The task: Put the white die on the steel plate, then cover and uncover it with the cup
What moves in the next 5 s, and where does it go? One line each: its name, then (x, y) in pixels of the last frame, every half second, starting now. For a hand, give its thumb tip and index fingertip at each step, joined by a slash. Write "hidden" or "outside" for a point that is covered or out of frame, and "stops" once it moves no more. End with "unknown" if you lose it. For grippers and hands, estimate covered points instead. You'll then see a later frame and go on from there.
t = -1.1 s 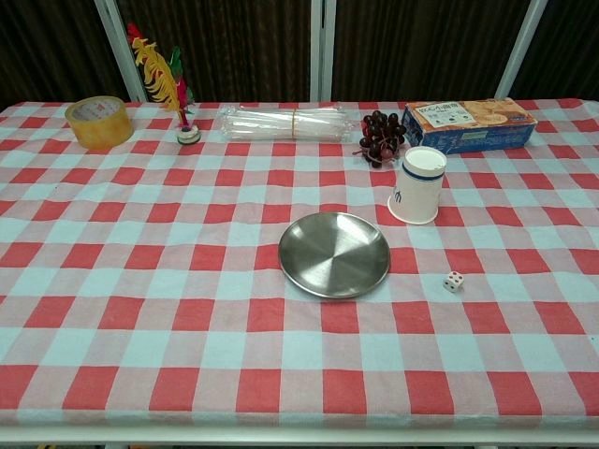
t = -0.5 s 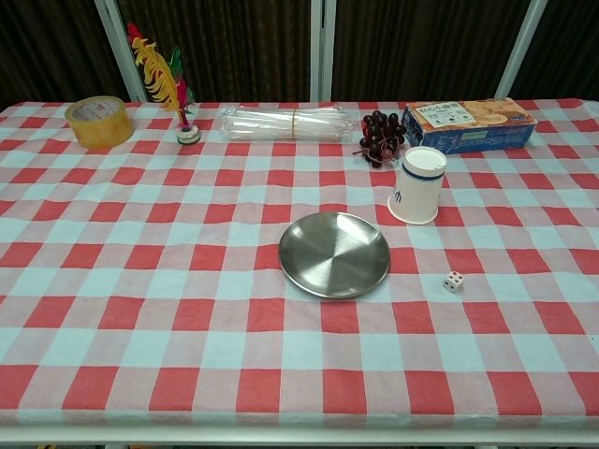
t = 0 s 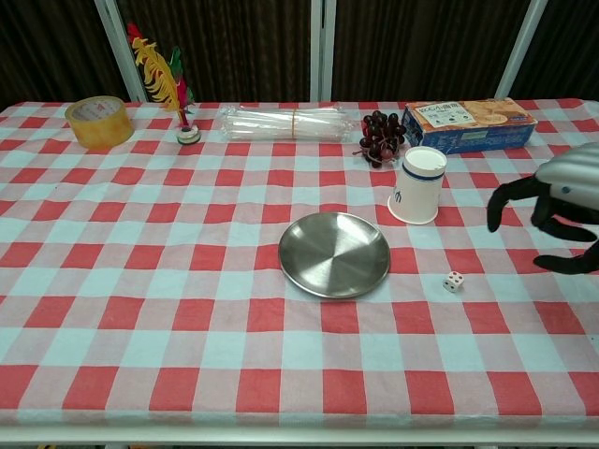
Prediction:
white die: (453, 282) (453, 282) (451, 279) (428, 259) (350, 248) (319, 253) (318, 253) (318, 253) (318, 253) (318, 253) hidden
white paper cup: (417, 186) (417, 186) (417, 186) (417, 186) (417, 186) (417, 186) (417, 186) (417, 186) (413, 182) (385, 178) (337, 230)
silver and black robot hand: (535, 261)/(492, 229) (475, 286)/(444, 264) (461, 284)/(441, 269) (433, 265)/(420, 253) (363, 253)/(336, 235) (384, 197)/(341, 134) (419, 167)/(378, 91) (425, 185)/(397, 133) (425, 183)/(402, 142) (398, 179)/(374, 138) (351, 234)/(318, 197)

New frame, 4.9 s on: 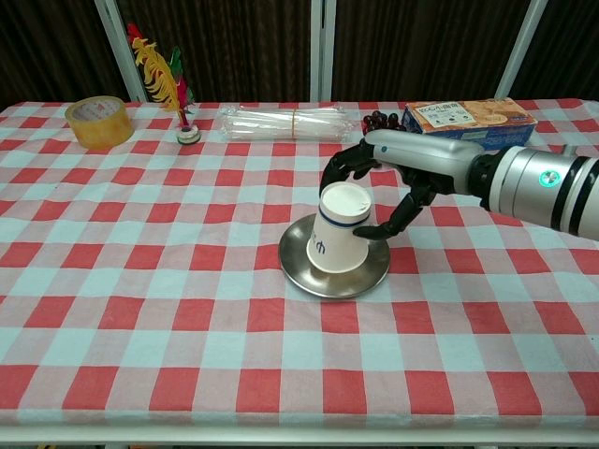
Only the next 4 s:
white paper cup: (340, 228) (324, 239) (337, 230) (335, 232) (335, 238) (334, 241) (331, 245) (349, 187) (393, 169)
round steel plate: (334, 254) (333, 258) (333, 257) (330, 261) (328, 265) (327, 266) (324, 276) (327, 270) (328, 267)
silver and black robot hand: (355, 232)/(322, 195) (337, 243)/(304, 208) (350, 234)/(318, 199) (347, 235)/(316, 201) (349, 240)/(316, 207) (348, 244)/(315, 210) (347, 247)/(312, 213) (364, 190)/(336, 152) (411, 168)/(382, 124)

